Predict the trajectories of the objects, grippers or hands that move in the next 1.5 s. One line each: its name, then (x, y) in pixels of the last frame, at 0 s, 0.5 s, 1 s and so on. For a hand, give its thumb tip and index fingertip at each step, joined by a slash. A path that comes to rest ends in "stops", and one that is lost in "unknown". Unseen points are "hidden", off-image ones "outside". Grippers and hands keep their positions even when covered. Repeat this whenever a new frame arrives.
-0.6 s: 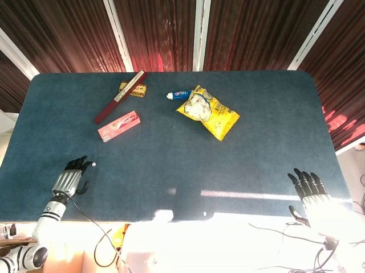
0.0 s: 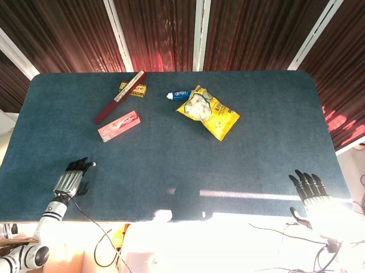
left robot hand: (88, 183)/(93, 164) (89, 185)/(94, 165) (92, 189)/(98, 169) (66, 218)/(61, 182)
right robot hand: (291, 208)/(290, 175) (291, 207)/(290, 175) (292, 208)/(290, 176) (282, 212)/(277, 180)

